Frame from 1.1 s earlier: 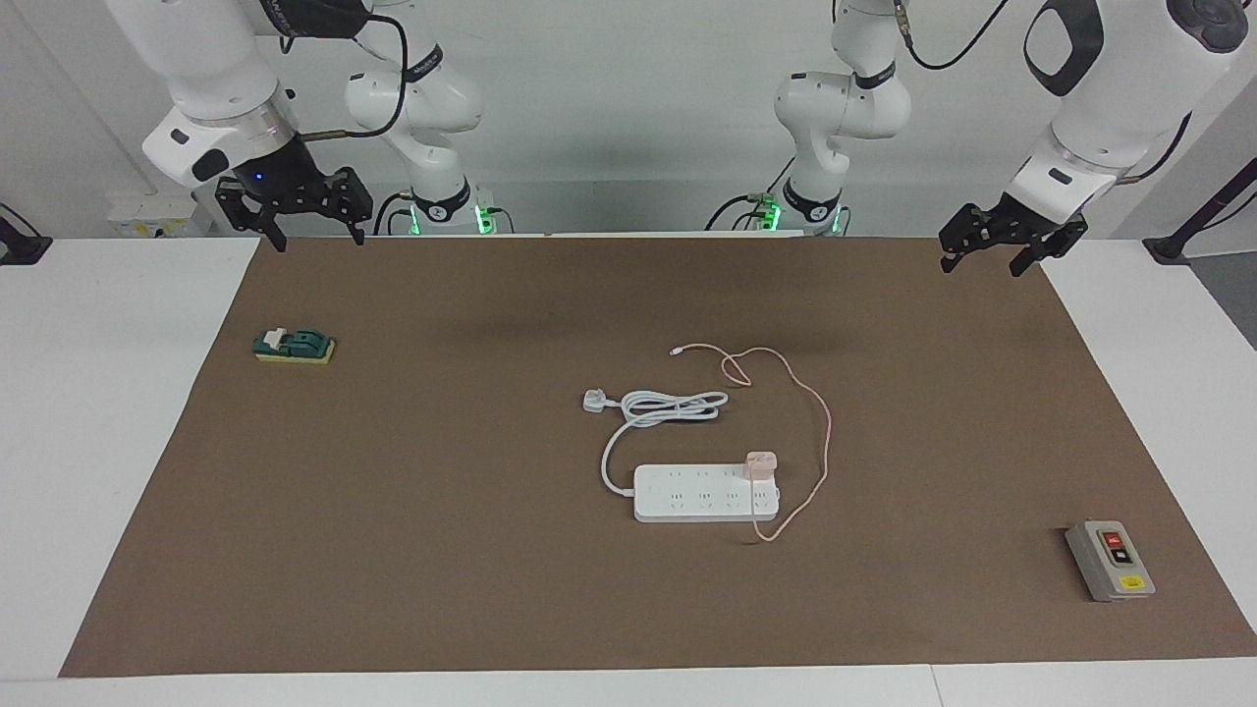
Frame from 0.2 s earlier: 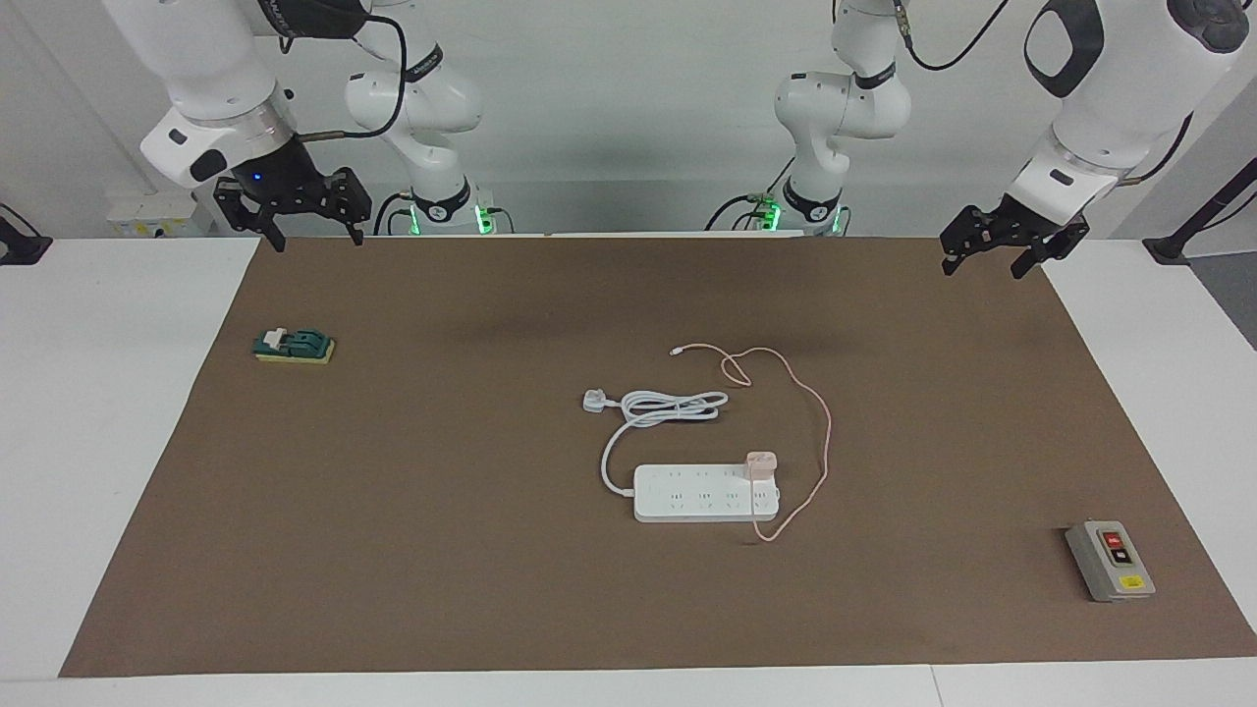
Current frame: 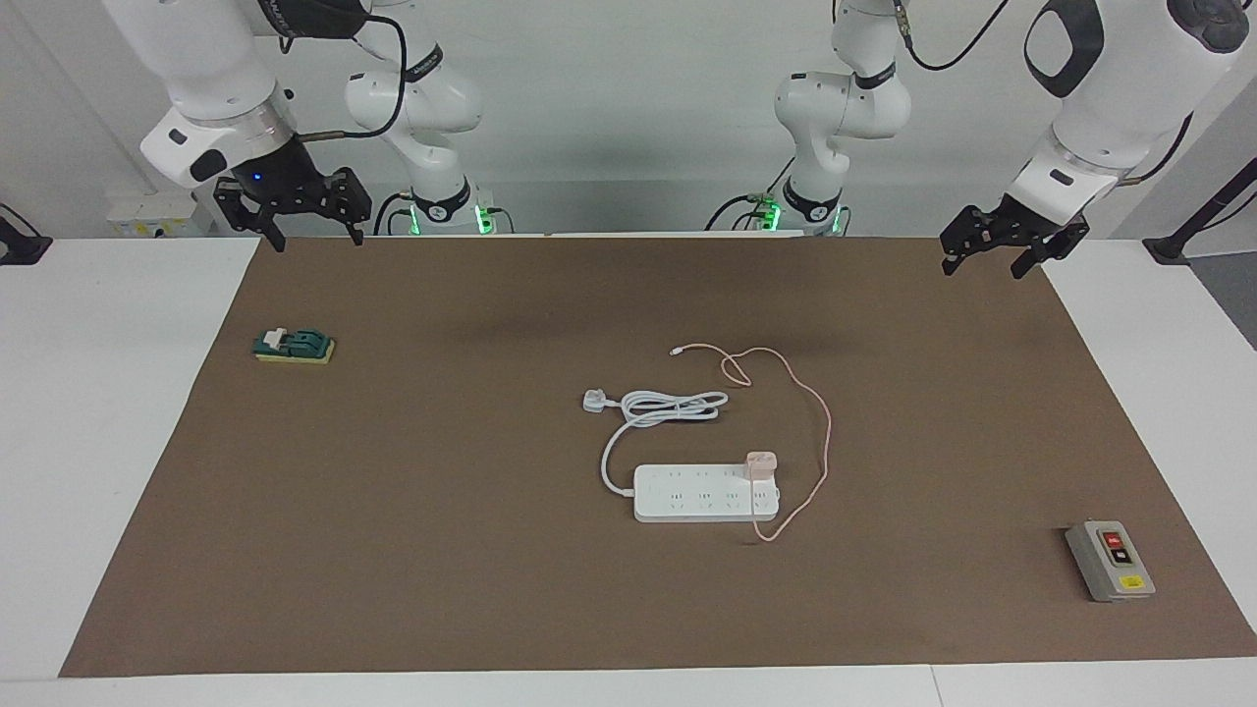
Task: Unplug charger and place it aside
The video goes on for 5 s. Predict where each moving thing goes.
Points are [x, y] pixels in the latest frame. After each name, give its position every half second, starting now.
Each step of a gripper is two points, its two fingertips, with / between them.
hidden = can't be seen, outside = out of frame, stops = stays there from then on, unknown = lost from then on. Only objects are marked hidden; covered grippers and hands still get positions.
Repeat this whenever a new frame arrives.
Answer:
robot's left gripper: [953, 270]/[1015, 271] [950, 277]/[1009, 270] [924, 336]/[973, 314] [948, 379]/[980, 342] [960, 390]/[989, 350] [956, 418]/[953, 367] [848, 462]/[836, 409] [787, 485]/[778, 434] [771, 489]/[764, 439] [762, 479]/[760, 462] [762, 478]/[760, 462]
robot's right gripper: [282, 246]/[354, 240] [291, 247]/[362, 239] [392, 272]/[455, 276] [521, 339]/[566, 364] [611, 404]/[639, 444] [654, 447]/[666, 498] [678, 450]/[689, 503] [673, 454]/[687, 505] [663, 467]/[677, 517] stops

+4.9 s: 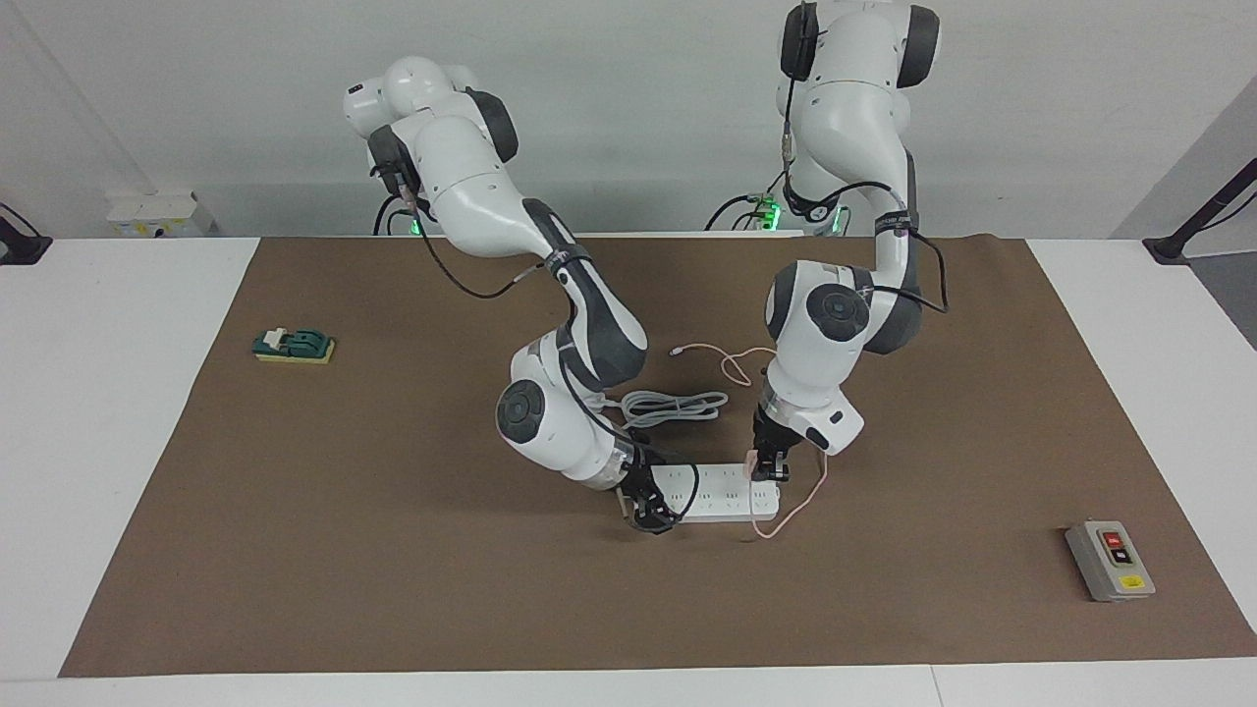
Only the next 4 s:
pink charger with cable: [760, 464] [799, 455] [977, 402] [968, 400] stops
robot's left gripper: [762, 478]/[760, 462] [797, 469]/[794, 451] [995, 414]/[996, 397] [1015, 416]/[1019, 399] [1010, 390]/[1039, 357] [1006, 316]/[1055, 300] [988, 271]/[1046, 265] [986, 266]/[1044, 261] [969, 268]/[1030, 266]
robot's right gripper: [663, 468]/[677, 518] [663, 468]/[677, 518] [663, 467]/[677, 518] [635, 434]/[652, 487] [541, 386]/[564, 437] [420, 348]/[464, 381] [333, 327]/[403, 331] [263, 270]/[338, 257] [265, 245]/[337, 237]

